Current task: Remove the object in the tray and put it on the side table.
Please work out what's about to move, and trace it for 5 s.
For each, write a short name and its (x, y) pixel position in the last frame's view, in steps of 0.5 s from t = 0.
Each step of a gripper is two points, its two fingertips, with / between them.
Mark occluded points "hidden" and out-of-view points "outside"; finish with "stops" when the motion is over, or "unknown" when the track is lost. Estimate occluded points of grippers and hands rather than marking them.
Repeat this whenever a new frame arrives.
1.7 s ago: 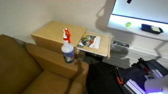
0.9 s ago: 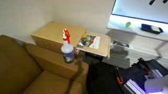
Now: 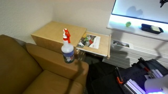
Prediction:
yellow sponge: (155, 29) (155, 29) (155, 29) (155, 29) (155, 29) (155, 29) (155, 29) (155, 29) (155, 26) (157, 22) (153, 16)
gripper: outside/(161, 7) outside/(161, 9) (166, 19)/(155, 18) (164, 24)/(154, 24) (162, 26)/(153, 26) (161, 26)/(152, 26) (161, 29)/(151, 28) (157, 30)/(151, 30) (155, 29)/(153, 29) (157, 21)/(156, 21) (150, 15)/(149, 15)

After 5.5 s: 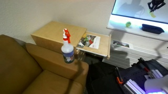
yellow sponge: (152, 14) (139, 18) (126, 22) (120, 25) (100, 26) (91, 28) (85, 29) (76, 30) (71, 31) (71, 34) (72, 36)
gripper: (151, 13)/(151, 13) (137, 21)/(137, 21) (123, 23)/(122, 23) (122, 24)/(122, 24) (100, 28)/(99, 28) (93, 25)/(93, 26) (78, 30)/(77, 31) (74, 31)/(73, 31) (71, 30)/(71, 31) (73, 33)/(71, 34) (73, 27)/(67, 28)

